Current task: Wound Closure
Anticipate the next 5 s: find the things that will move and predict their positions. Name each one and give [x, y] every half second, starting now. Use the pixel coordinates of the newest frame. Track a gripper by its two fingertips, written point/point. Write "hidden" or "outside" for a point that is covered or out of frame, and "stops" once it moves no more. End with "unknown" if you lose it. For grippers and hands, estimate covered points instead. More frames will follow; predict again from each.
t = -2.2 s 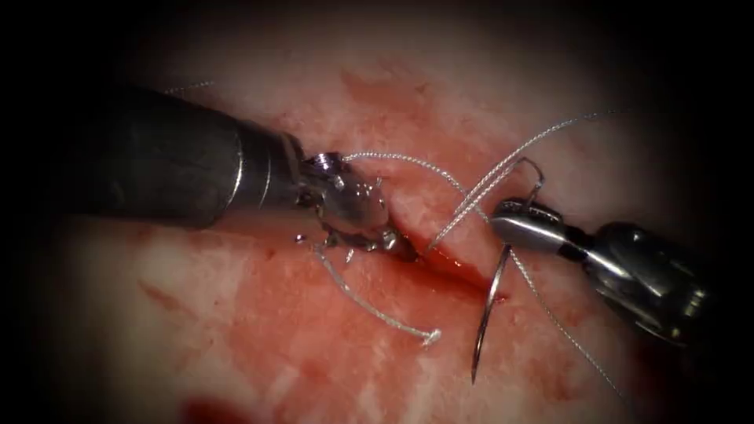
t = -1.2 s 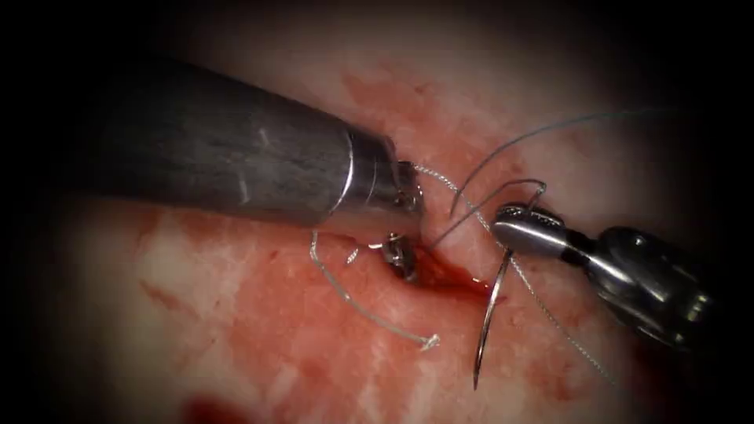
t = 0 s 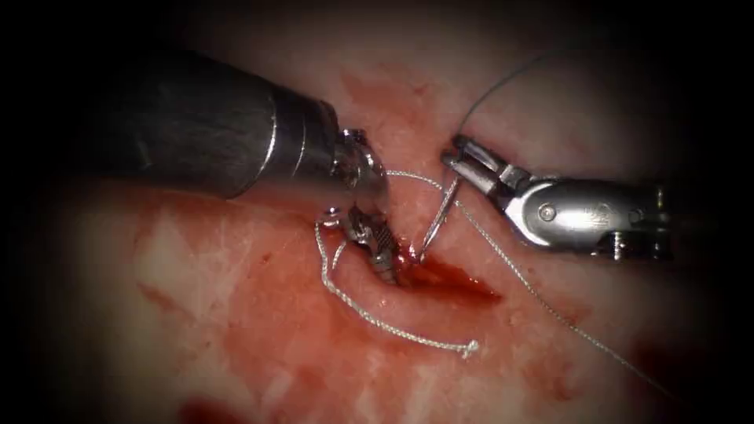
curved suture needle: [442, 207] [452, 217] [454, 224] [451, 227] [449, 230] [444, 236] [442, 240] [439, 244] [435, 250] [426, 266] [408, 306]
braided suture thread: [462, 217] [459, 213] [459, 212] [455, 216] [451, 221] [450, 221] [450, 221] [450, 221] [450, 221] [449, 223] [443, 226]
left gripper: [396, 250]/[396, 285] [411, 228]/[411, 279] [411, 316]/[410, 376] [400, 339]/[399, 398] [389, 363]/[389, 420] [389, 361]/[388, 420] [388, 352]/[383, 413] [386, 349]/[381, 410] [383, 345]/[378, 405] [375, 346]/[369, 406] [343, 353]/[332, 413]
right gripper: [455, 139]/[443, 157] [445, 174]/[434, 193] [443, 175]/[432, 194] [441, 177]/[430, 196] [439, 178]/[428, 198] [433, 187]/[423, 208] [434, 189]/[425, 210] [430, 191]/[422, 211] [424, 193]/[416, 213] [419, 200]/[412, 217] [401, 241]/[395, 254]

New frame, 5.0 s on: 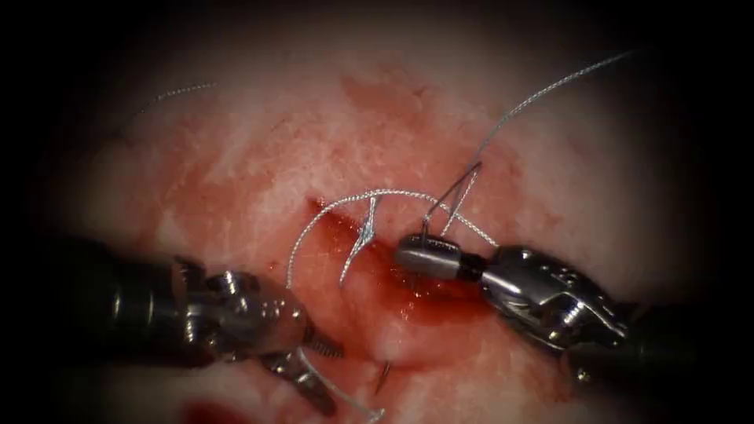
curved suture needle: [408, 306] [412, 300] [416, 293] [416, 291] [415, 289] [413, 287] [413, 285] [413, 284] [411, 283] [399, 283] [392, 280]
braided suture thread: [443, 226] [437, 221] [431, 215] [437, 217] [447, 221] [456, 225] [456, 223] [456, 221] [451, 227] [444, 220] [441, 220]
left gripper: [343, 353]/[332, 413] [290, 353]/[268, 418] [237, 352]/[205, 422] [234, 319]/[202, 399] [244, 276]/[215, 369] [253, 234]/[227, 338] [260, 249]/[234, 343] [501, 143]/[504, 230] [426, 251]/[417, 327] [378, 308]/[360, 380] [349, 323]/[326, 397]
right gripper: [401, 241]/[395, 254] [424, 238]/[418, 269] [448, 235]/[442, 283] [474, 239]/[467, 294] [501, 244]/[493, 304] [528, 250]/[518, 314] [540, 270]/[528, 342] [521, 278]/[505, 349] [547, 274]/[533, 344] [545, 275]/[532, 344] [535, 277]/[523, 347]

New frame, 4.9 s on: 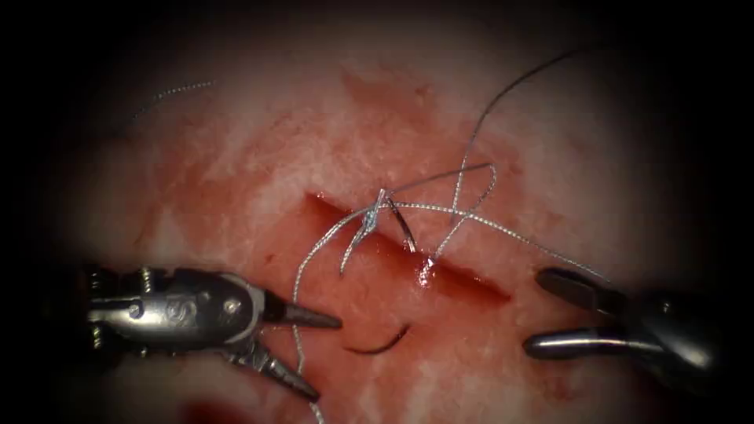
curved suture needle: [392, 280] [392, 279] [394, 278] [402, 281] [408, 283] [408, 293] [384, 340] [349, 370] [350, 279] [351, 188] [250, 122]
braided suture thread: [441, 220] [445, 220] [448, 220] [450, 222] [455, 223] [459, 226] [452, 232] [433, 229] [432, 228] [430, 226] [406, 224]
left gripper: [342, 324]/[318, 398] [380, 318]/[358, 392] [410, 317]/[393, 379] [412, 334]/[406, 352] [420, 338]/[415, 358] [423, 346]/[418, 368] [396, 381]/[390, 397] [349, 407]/[335, 410] [354, 322]/[344, 340] [359, 237]/[352, 270] [317, 147]/[310, 185]
right gripper: [536, 277]/[524, 346] [531, 280]/[518, 350] [526, 283]/[513, 353] [525, 285]/[512, 355] [523, 285]/[509, 355] [520, 285]/[506, 355] [518, 287]/[504, 356] [509, 289]/[494, 359] [466, 289]/[448, 360] [423, 290]/[402, 360] [404, 279]/[382, 344]

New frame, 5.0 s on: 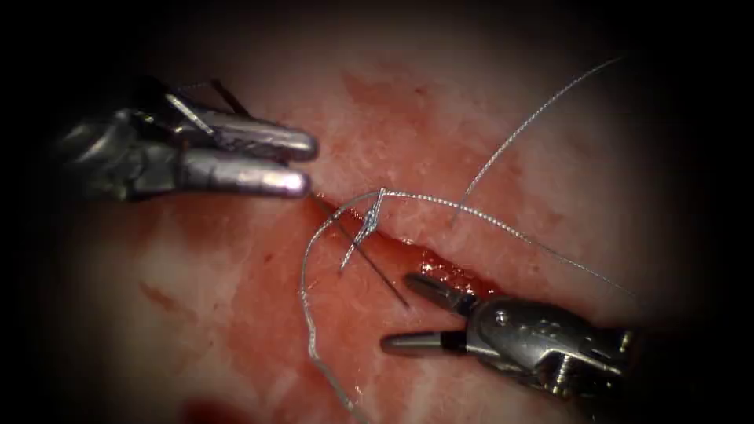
curved suture needle: [250, 122] [236, 82] [353, 85] [351, 120] [333, 169] [251, 113] [240, 101] [242, 102] [248, 107] stops
braided suture thread: [406, 224] [395, 226] [399, 231] [402, 242] [400, 265] [370, 259] stops
left gripper: [317, 147]/[310, 185] [298, 59]/[291, 101] [426, 2]/[427, 7] [433, 23]/[435, 50] [399, 67]/[401, 88] [305, 0]/[306, 8] [284, 0]/[287, 1] [286, 0]/[288, 3] [295, 0]/[297, 9] [299, 0]/[302, 14] [299, 0]/[302, 15]
right gripper: [404, 279]/[382, 344] [403, 280]/[377, 342] [401, 306]/[396, 316] [419, 330]/[415, 343] outside outside [418, 283]/[397, 357] [410, 317]/[397, 364] [415, 359]/[410, 373] outside [428, 343]/[410, 416]

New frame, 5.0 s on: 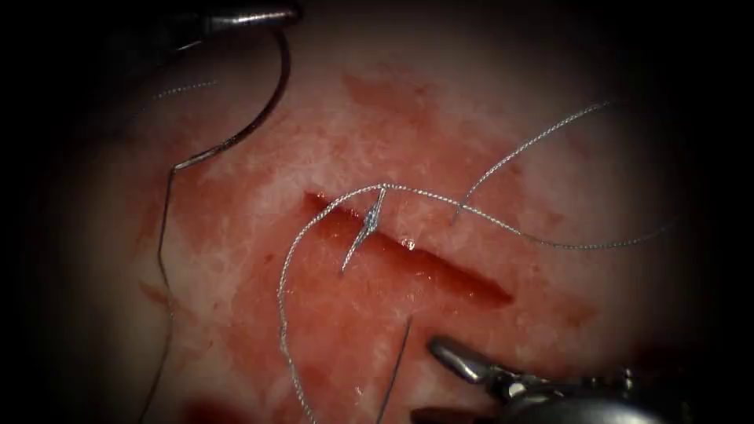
braided suture thread: [370, 257] [370, 257] [377, 253] [359, 262] [357, 264] [357, 264] [353, 265] [333, 274] [306, 285] stops
right gripper: [428, 343]/[410, 416] [390, 290]/[373, 359] [379, 410]/[375, 422] outside [445, 404]/[428, 416] [404, 325]/[389, 376] [383, 310]/[378, 324] outside outside [423, 292]/[410, 360] [408, 284]/[396, 339]

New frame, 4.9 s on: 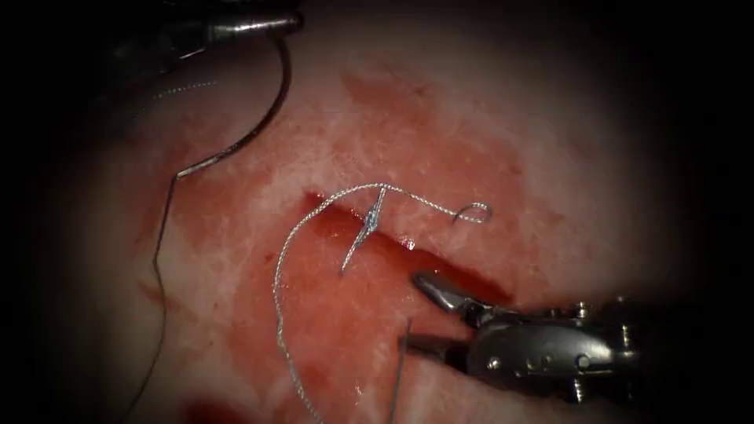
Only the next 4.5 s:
braided suture thread: [306, 285] [310, 285] [306, 250] [306, 252] [306, 252] [306, 254] [299, 275] [277, 320] stops
left gripper: [302, 2]/[304, 22] [302, 2]/[304, 22] [302, 2]/[304, 22] [300, 3]/[303, 23] [300, 4]/[303, 24] [299, 4]/[302, 24] [299, 4]/[302, 24] [299, 6]/[302, 27] [299, 14]/[302, 36] [299, 21]/[302, 45]
right gripper: [413, 277]/[399, 342] [388, 313]/[383, 326] outside outside [430, 331]/[415, 398] [398, 306]/[385, 359] [381, 377]/[376, 391] outside outside [535, 227]/[508, 304]

